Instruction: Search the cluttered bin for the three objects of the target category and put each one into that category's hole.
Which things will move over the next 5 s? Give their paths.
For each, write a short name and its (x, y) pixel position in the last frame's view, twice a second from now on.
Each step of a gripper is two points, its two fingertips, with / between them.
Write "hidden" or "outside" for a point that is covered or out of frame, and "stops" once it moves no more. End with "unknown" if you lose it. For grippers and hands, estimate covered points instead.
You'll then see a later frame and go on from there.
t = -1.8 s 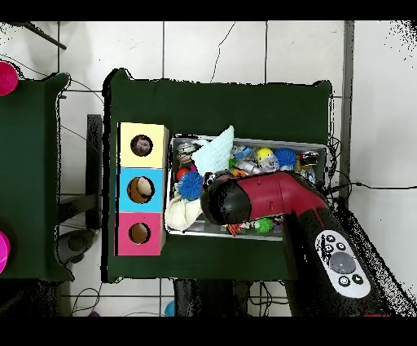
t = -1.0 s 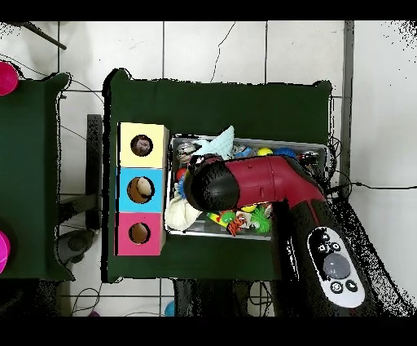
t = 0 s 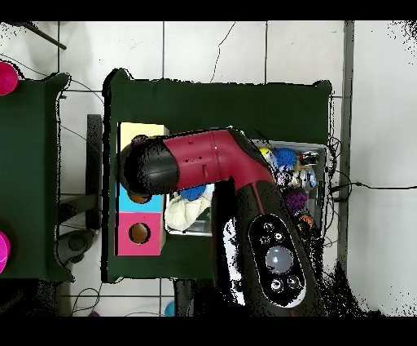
gripper: (170, 145)/(170, 145) (148, 135)/(148, 135) (148, 128)/(148, 128) (161, 130)/(161, 130) (160, 134)/(160, 134) (147, 131)/(147, 131) (140, 122)/(140, 122) (149, 121)/(149, 121) (150, 125)/(150, 125) (134, 135)/(134, 135) (128, 140)/(128, 140)

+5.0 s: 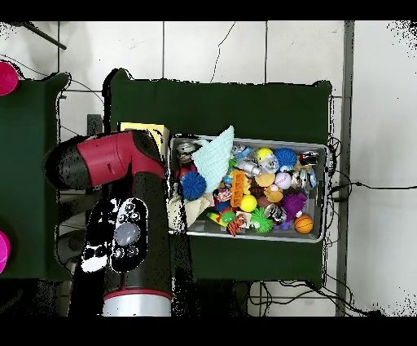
gripper: (129, 140)/(129, 140) (138, 138)/(138, 138) (147, 140)/(147, 140) (150, 141)/(150, 141) (147, 142)/(147, 142) (145, 144)/(145, 144) (140, 146)/(140, 146) (138, 143)/(148, 144) (138, 142)/(149, 144) (144, 146)/(155, 148) (156, 141)/(170, 146)

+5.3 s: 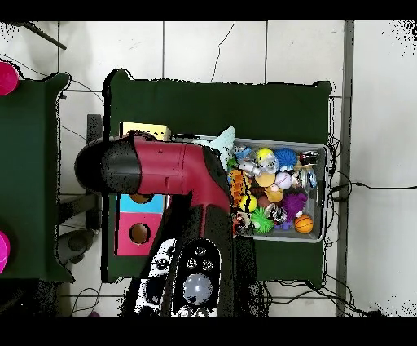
gripper: (156, 137)/(170, 142) (176, 136)/(190, 141) (198, 141)/(212, 146) (211, 153)/(224, 157) (224, 177)/(237, 181) (234, 196)/(246, 200) (234, 202)/(247, 205) (242, 203)/(255, 206) (243, 198)/(255, 201) (242, 192)/(254, 194) (247, 184)/(259, 186)

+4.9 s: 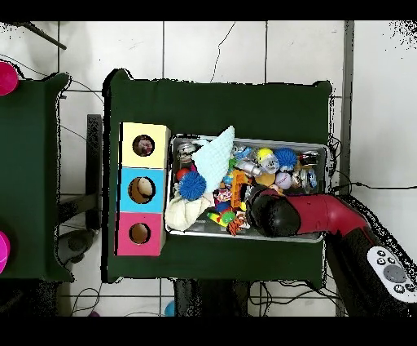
gripper: (249, 184)/(260, 186) (253, 191)/(265, 193) (249, 186)/(260, 187) (254, 190)/(265, 191) (276, 198)/(278, 198) (286, 202)/(286, 202) (286, 203)/(287, 203) (280, 202)/(292, 204) (280, 203)/(292, 204) (275, 200)/(287, 201) (276, 190)/(288, 191)

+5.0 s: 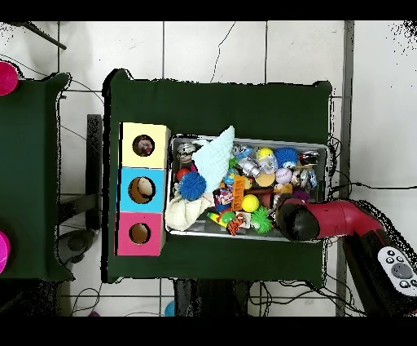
orange toy block: (238, 193) (238, 193) (238, 193) (238, 193) (230, 193) (202, 194) (199, 193) (200, 193) (210, 199) (214, 201) (215, 201)
blue spiky ball: (192, 185) (192, 185) (192, 185) (192, 185) (192, 185) (183, 186) stops
gripper: (277, 191)/(288, 192) (278, 192)/(278, 192) (277, 192)/(277, 192) (264, 191)/(264, 191) (234, 190)/(234, 190) (213, 193)/(217, 193) (209, 190)/(220, 189) (212, 190)/(224, 191) (220, 186)/(232, 189) (228, 176)/(241, 180) (252, 163)/(264, 166)

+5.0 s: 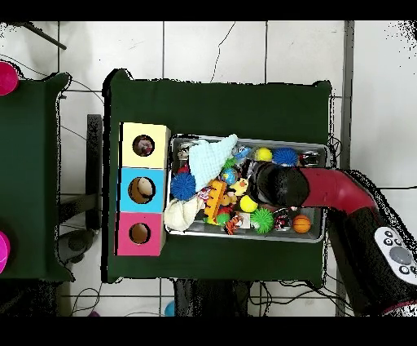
gripper: (249, 164)/(261, 168) (265, 153)/(277, 156) (276, 141)/(288, 142) (289, 129)/(301, 129) (286, 135)/(298, 135) (285, 140)/(298, 139) (280, 150)/(293, 149) (272, 162)/(284, 161) (277, 172)/(288, 171) (282, 171)/(282, 171) (281, 175)/(281, 175)

